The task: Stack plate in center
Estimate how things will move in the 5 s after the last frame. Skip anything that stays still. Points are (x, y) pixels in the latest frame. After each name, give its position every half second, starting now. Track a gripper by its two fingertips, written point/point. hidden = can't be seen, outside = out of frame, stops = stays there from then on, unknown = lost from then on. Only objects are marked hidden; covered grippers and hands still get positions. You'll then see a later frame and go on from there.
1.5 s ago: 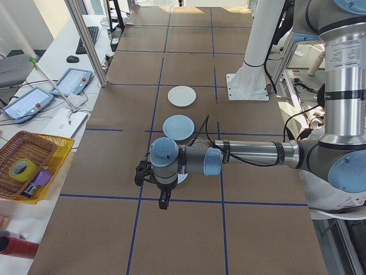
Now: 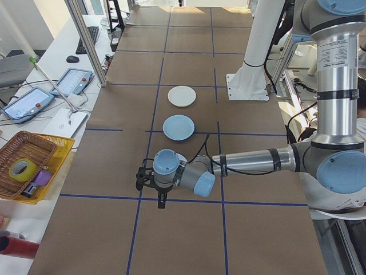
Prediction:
light blue plate: (172, 168) (172, 168) (172, 168) (172, 167) (173, 167) (173, 164) (170, 150) (171, 134) (174, 126) (178, 127) (178, 127)
robot gripper: (159, 207)/(164, 208) (164, 203)/(169, 203) (170, 199)/(174, 199) (171, 196)/(175, 196) (172, 194)/(176, 194) (172, 191)/(176, 191) (170, 176)/(174, 176) (172, 156)/(176, 156) (175, 138)/(179, 138) (178, 132)/(182, 132) (180, 121)/(184, 121)

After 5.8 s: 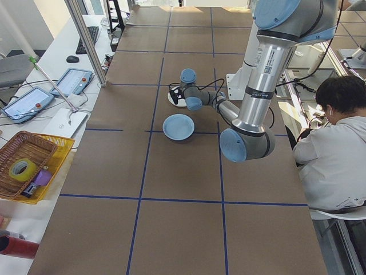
white plate: (182, 96) (182, 96) (182, 94) (182, 91) (182, 96) (181, 108) (179, 120) (179, 126) stops
robot gripper: (184, 103)/(188, 103) (184, 104)/(188, 104) (183, 103)/(187, 103) (181, 101)/(185, 101) (179, 106)/(183, 106) (177, 120)/(181, 120) (174, 134)/(178, 134) (174, 142)/(178, 142) (168, 159)/(172, 159) (161, 178)/(166, 178) (162, 193)/(167, 193)

